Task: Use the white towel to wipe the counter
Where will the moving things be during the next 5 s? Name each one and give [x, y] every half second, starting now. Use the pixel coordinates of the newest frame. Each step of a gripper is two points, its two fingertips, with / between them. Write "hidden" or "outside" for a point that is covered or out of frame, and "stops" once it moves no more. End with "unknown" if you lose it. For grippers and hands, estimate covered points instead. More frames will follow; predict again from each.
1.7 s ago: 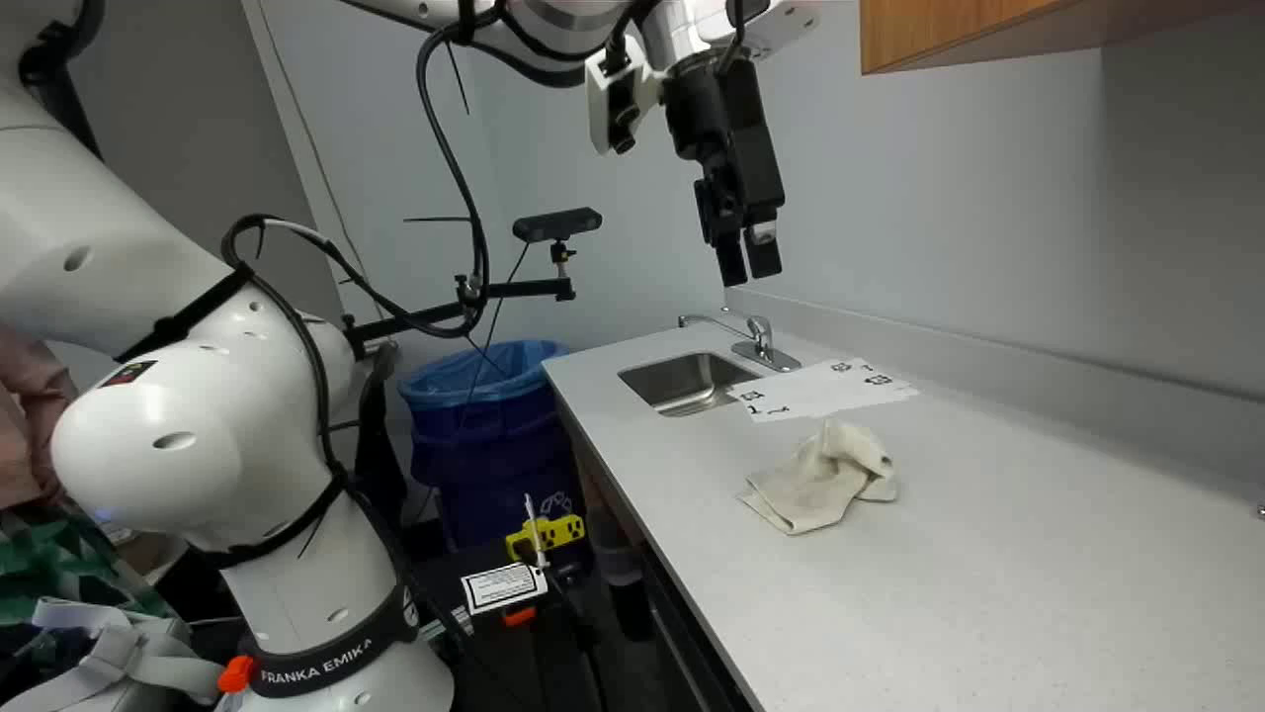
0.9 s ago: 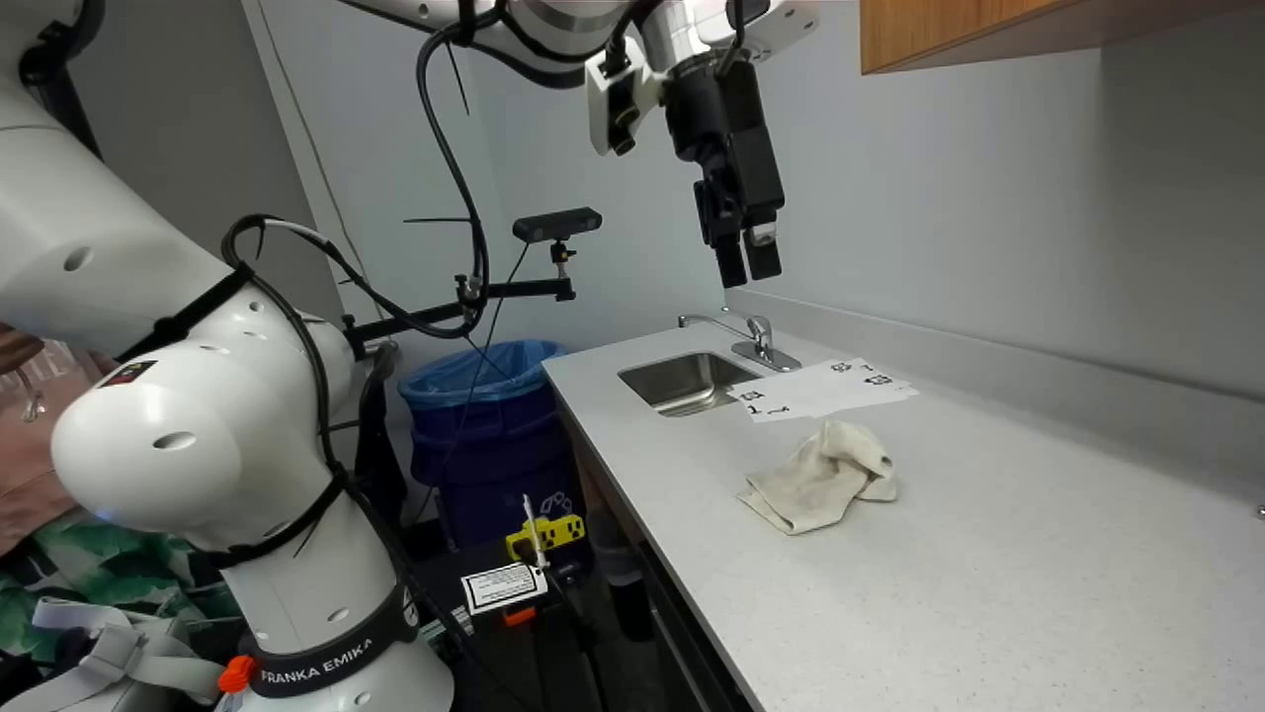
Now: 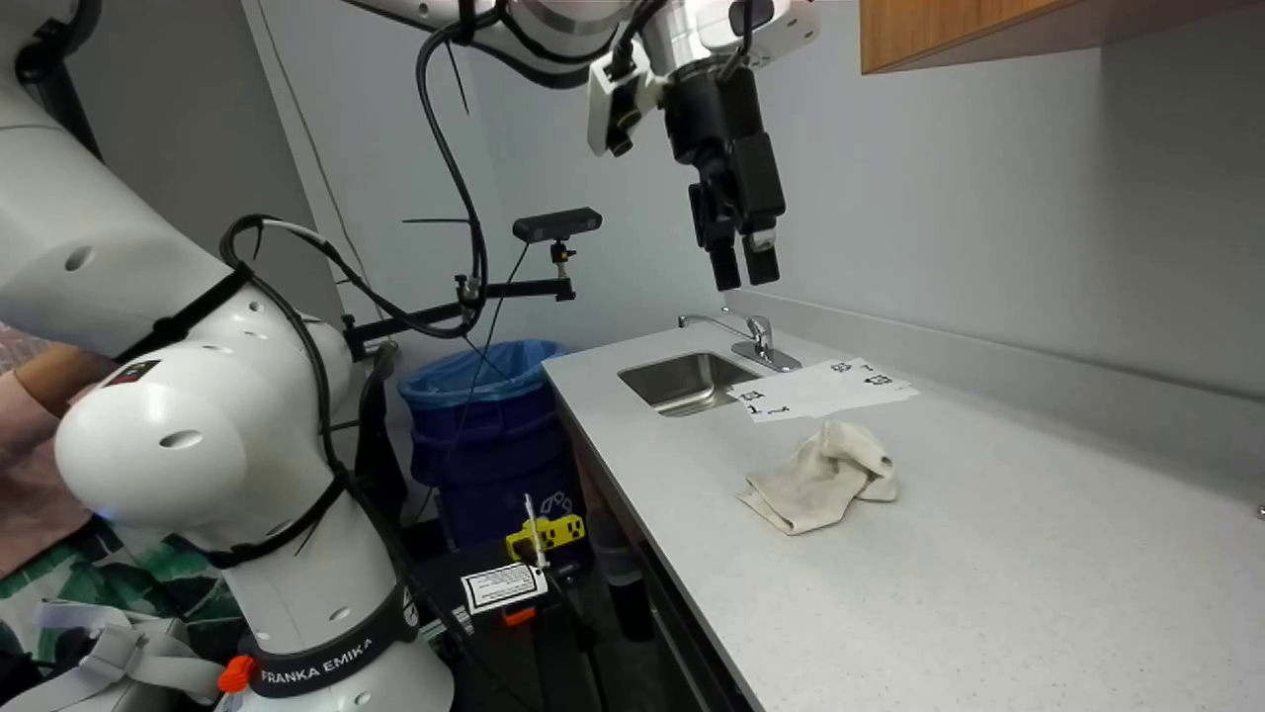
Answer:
gripper: [769, 279]/[735, 288] [820, 226]/[773, 234] [836, 225]/[787, 233] [832, 254]/[786, 257] [818, 345]/[780, 335] [826, 400]/[794, 383] [827, 423]/[798, 404] [827, 433]/[798, 412] [834, 459]/[805, 434] [840, 481]/[812, 454] [844, 484]/[828, 468]

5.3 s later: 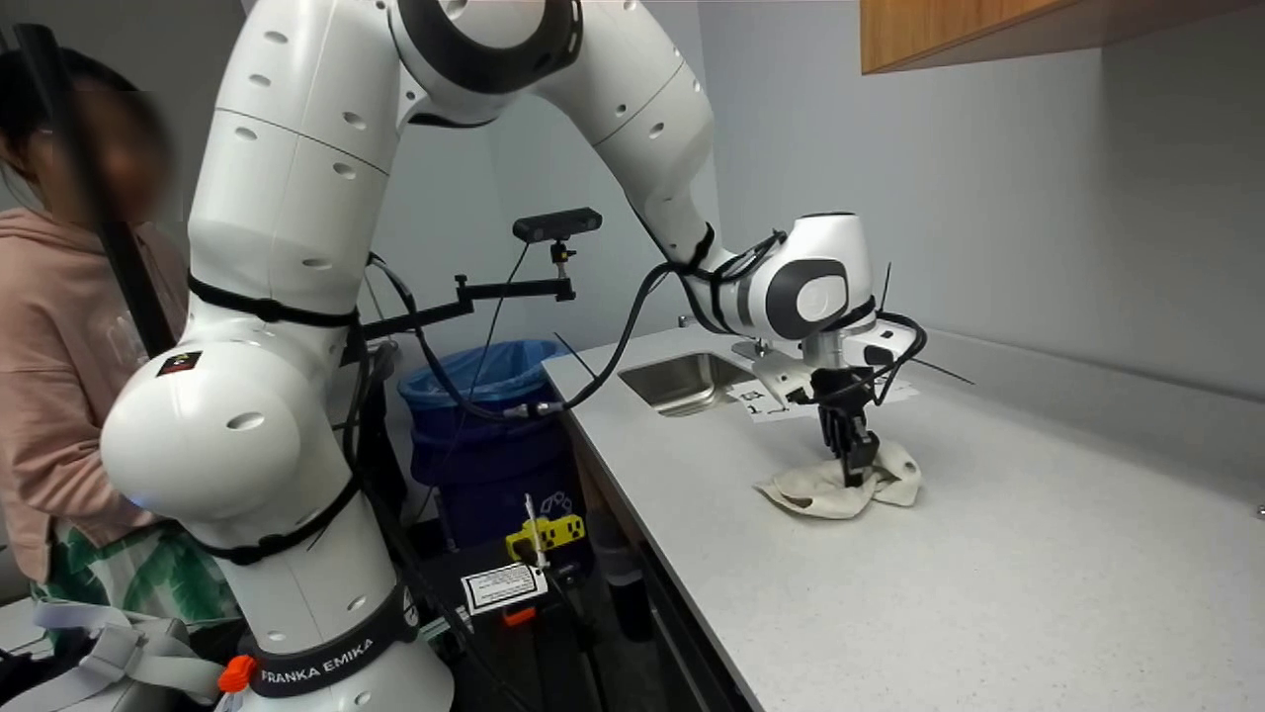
white towel: [846, 481] [883, 505] [910, 527] [933, 545] [907, 506] [859, 462] [821, 436] [829, 438] [866, 464] [908, 494] [909, 516]
gripper: [855, 486]/[849, 480] [890, 507]/[887, 503] [930, 541]/[928, 536] [944, 553]/[942, 548] [916, 507]/[913, 502] [866, 459]/[863, 456] [823, 435]/[820, 432] [830, 444]/[826, 441] [875, 464]/[872, 461] [919, 501]/[915, 497] [926, 538]/[924, 533]

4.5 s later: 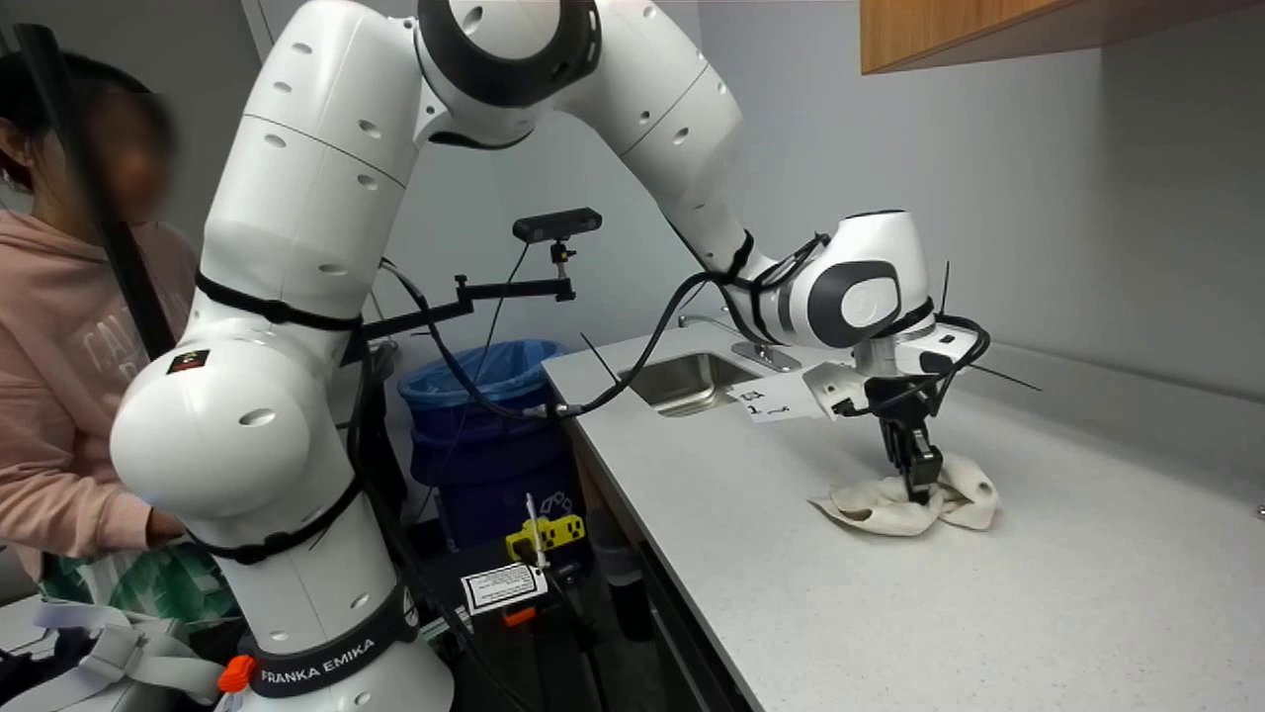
white towel: [911, 496] [909, 517] [883, 508] [821, 463] [802, 452] [845, 476] [885, 504] [858, 473] [816, 438] [838, 460] [871, 491]
gripper: [920, 504]/[917, 500] [925, 538]/[923, 534] [901, 520]/[899, 515] [814, 460]/[811, 457] [800, 452]/[797, 449] [858, 482]/[855, 479] [895, 510]/[892, 505] [867, 480]/[864, 477] [817, 440]/[814, 437] [841, 448]/[837, 445] [904, 493]/[901, 490]

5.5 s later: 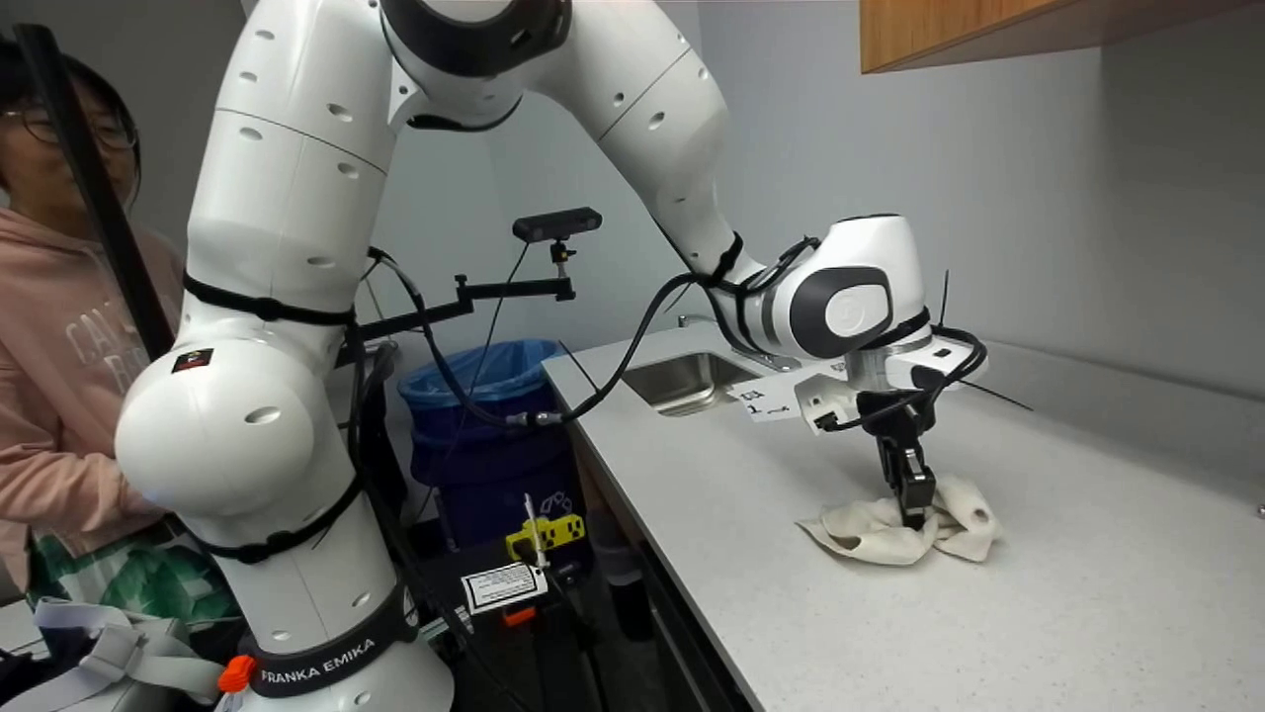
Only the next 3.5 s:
white towel: [905, 524] [871, 509] [836, 494] [808, 483] stops
gripper: [915, 529]/[912, 524] [857, 502]/[854, 498] [817, 481]/[814, 477] [827, 475]/[810, 455] [830, 456]/[805, 430] [822, 433]/[796, 408] [816, 416]/[789, 393] [823, 403]/[795, 379]

